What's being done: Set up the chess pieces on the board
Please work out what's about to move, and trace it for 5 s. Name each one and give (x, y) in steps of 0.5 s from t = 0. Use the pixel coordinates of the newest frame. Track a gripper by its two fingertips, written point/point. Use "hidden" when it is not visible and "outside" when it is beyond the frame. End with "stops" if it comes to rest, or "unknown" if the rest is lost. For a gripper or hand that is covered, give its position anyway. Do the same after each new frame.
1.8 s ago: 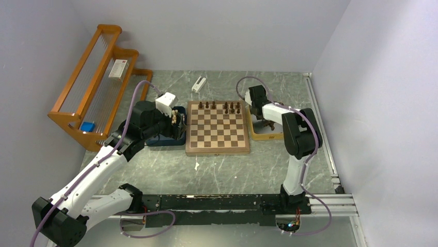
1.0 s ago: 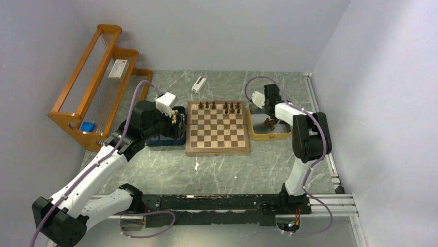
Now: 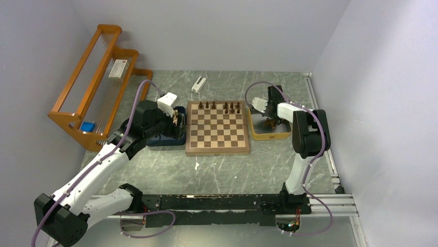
dark brown pawn: (270, 123) (270, 123) hidden hidden hidden hidden (199, 127) (199, 127) (199, 127) hidden hidden
robot's left gripper: (172, 120)/(187, 127) (172, 120)/(187, 127) (172, 120)/(187, 127) (171, 121)/(187, 127) (164, 117)/(181, 123) (161, 117)/(178, 122) (163, 118)/(180, 123) (178, 119)/(191, 123) (194, 123)/(203, 126) (198, 126)/(203, 128) (201, 123)/(203, 124)
robot's right gripper: (279, 116)/(280, 112) (278, 113)/(278, 113) (273, 96)/(273, 96) (228, 102)/(229, 101) (201, 125)/(202, 124) (197, 128)/(200, 125) (197, 124)/(203, 118) (214, 123)/(222, 119) (228, 123)/(238, 120) (232, 124)/(242, 122) (234, 126)/(245, 124)

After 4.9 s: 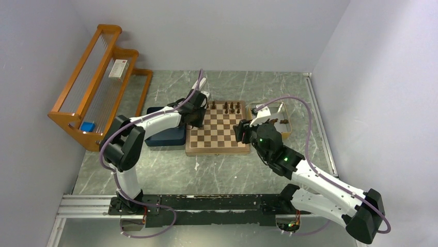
robot's left gripper: (200, 124)/(203, 124) (203, 115)/(205, 116) (203, 111)/(205, 112) (203, 109)/(205, 110) (202, 110)/(205, 111) (200, 107)/(207, 109) (197, 93)/(210, 98) (185, 113)/(200, 120) (182, 118)/(196, 126) stops
robot's right gripper: (234, 125)/(245, 123) (234, 127)/(245, 125) (234, 127)/(245, 125) (235, 127)/(246, 125) (235, 127)/(247, 125) (235, 127)/(247, 125) (250, 116)/(261, 117) (267, 119)/(274, 120) (267, 117)/(273, 120) (266, 115)/(273, 115) (267, 119)/(272, 118)

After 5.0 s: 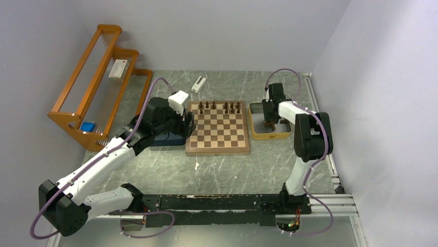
dark brown pawn: (267, 121) (268, 121) (271, 120) (273, 114) (264, 109) (248, 109) (240, 107) (239, 107) (239, 107) (239, 107) hidden
robot's left gripper: (181, 117)/(196, 126) (181, 117)/(196, 126) (181, 117)/(196, 126) (184, 120)/(198, 127) (206, 103)/(217, 107) (224, 105)/(233, 109) (232, 106)/(241, 110) (236, 106)/(242, 109) (239, 108)/(242, 109) (239, 109)/(240, 110) (226, 110)/(227, 111)
robot's right gripper: (267, 119)/(272, 118) (270, 118)/(272, 118) (274, 117)/(275, 118) (274, 113)/(275, 114) (265, 108)/(266, 108) (247, 108)/(248, 109) (242, 107)/(243, 108) (241, 107)/(241, 108) (240, 107)/(241, 108) (239, 107)/(242, 110) (243, 106)/(252, 112)

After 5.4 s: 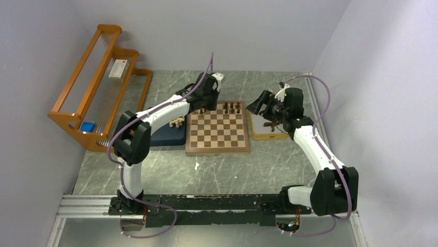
robot's right gripper: (247, 107)/(259, 113) (250, 108)/(264, 112) (250, 108)/(264, 112) (250, 109)/(264, 113) (250, 109)/(264, 113) (250, 109)/(265, 113) (250, 109)/(265, 113) (251, 109)/(265, 113) (251, 109)/(265, 113) (251, 109)/(265, 113) (256, 108)/(272, 113)

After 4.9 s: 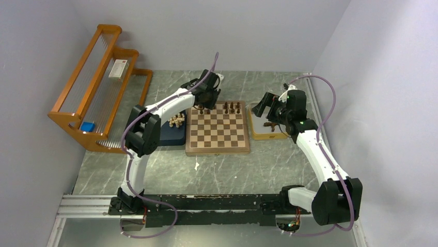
tall dark brown chess piece: (272, 124) (272, 124) (272, 124) (272, 124) (272, 124) (272, 124) (272, 124) (272, 124) (270, 121) (267, 111) (262, 103)
robot's left gripper: (209, 104)/(214, 107) (198, 95)/(215, 104) (187, 125)/(202, 135) (189, 128)/(203, 140) (188, 128)/(202, 139) (187, 127)/(202, 139) (187, 127)/(202, 138) (187, 127)/(202, 138) (187, 126)/(201, 138) (186, 126)/(201, 137) (194, 122)/(207, 129)
robot's right gripper: (253, 109)/(269, 114) (264, 105)/(282, 110) (270, 116)/(280, 113) (270, 123)/(278, 115) (269, 126)/(275, 118) (268, 125)/(271, 120) (265, 121)/(269, 117) (268, 123)/(272, 120) (268, 123)/(270, 122) (267, 115)/(269, 113) (260, 102)/(262, 100)

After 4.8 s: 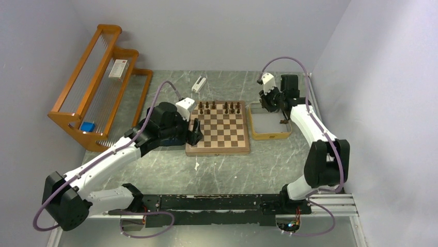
tall dark brown chess piece: (264, 104) (256, 101) (250, 102) (238, 105) (235, 101) (235, 98) (235, 98) (233, 99) (232, 100) (231, 100) hidden
robot's left gripper: (189, 127)/(203, 135) (205, 112)/(217, 118) (209, 110)/(219, 114) (216, 98)/(224, 102) (216, 102)/(220, 104) (221, 104)/(221, 102) (224, 104)/(223, 103) (224, 104)/(223, 103) (224, 104)/(223, 103) (224, 105)/(224, 105) (220, 99)/(221, 99)
robot's right gripper: (263, 104)/(264, 103) (256, 101)/(258, 100) (249, 102)/(251, 101) (235, 107)/(236, 106) (234, 99)/(236, 98) (234, 98)/(235, 96) (233, 98)/(233, 97) (231, 99)/(232, 97) (230, 100)/(231, 99) (230, 101)/(231, 100) (233, 104)/(235, 102)

